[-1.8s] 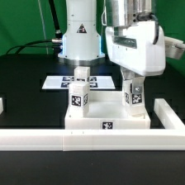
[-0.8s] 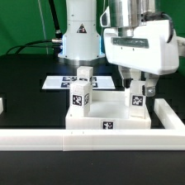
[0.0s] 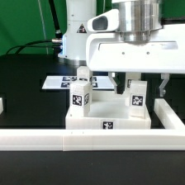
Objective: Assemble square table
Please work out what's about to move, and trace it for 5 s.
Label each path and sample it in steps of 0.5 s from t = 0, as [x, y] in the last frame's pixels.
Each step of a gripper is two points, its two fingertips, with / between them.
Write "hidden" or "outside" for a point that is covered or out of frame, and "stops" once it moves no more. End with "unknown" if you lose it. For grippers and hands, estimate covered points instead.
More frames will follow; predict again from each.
white square tabletop: [108, 112] [108, 112] [108, 112] [110, 112] [113, 113] [117, 114] stops
white table leg with tags: [138, 99] [138, 99] [138, 99] [141, 99] [146, 99] [151, 99] [152, 99] stops
white table leg with tags: [80, 99] [80, 99] [80, 99] [83, 100] [90, 103] [96, 104] stops
gripper: [123, 93]/[156, 96] [121, 94]/[155, 94] [130, 94]/[147, 94] [131, 94]/[147, 95] [140, 93]/[153, 95] [148, 92]/[156, 95] [151, 91]/[155, 96] [145, 91]/[161, 98] [139, 94]/[167, 98] [130, 96]/[163, 97] [141, 94]/[175, 96]

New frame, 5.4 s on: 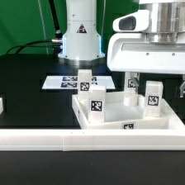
white square tabletop: [117, 114] [121, 114] [120, 114] [123, 113] [123, 112] stops
white table leg with tags: [97, 104] [97, 104] [94, 102] [97, 101] [97, 99] [98, 99] [98, 99] [97, 99] [96, 99] stops
white table leg with tags: [85, 85] [90, 85] [91, 84] [93, 83] [94, 82] stops
white table leg with tags: [132, 82] [139, 83] [140, 83] [141, 83] stops
gripper: [142, 94]/[177, 96] [151, 95]/[166, 96] [149, 95]/[164, 96] [156, 94]/[167, 97] [161, 94]/[166, 97] [154, 93]/[167, 99] [144, 95]/[171, 100] [141, 96]/[175, 98] [141, 97]/[174, 96] [142, 97]/[163, 96] [145, 97]/[159, 97]

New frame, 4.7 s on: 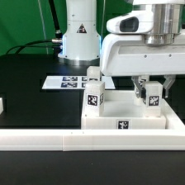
gripper: [145, 97]/[159, 96] [145, 97]/[161, 97] [148, 96]/[162, 98] [149, 96]/[161, 99] [153, 95]/[159, 99] [155, 95]/[156, 99] [152, 93]/[162, 100] [146, 94]/[168, 100] [141, 94]/[174, 98] [137, 95]/[172, 95] [146, 95]/[161, 95]

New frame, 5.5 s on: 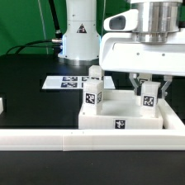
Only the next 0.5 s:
white square tabletop: [121, 111] [116, 109]
white table leg with tags: [149, 99] [141, 99]
white table leg with tags: [93, 97] [86, 94]
gripper: [143, 95]/[158, 97] [131, 94]/[144, 97]

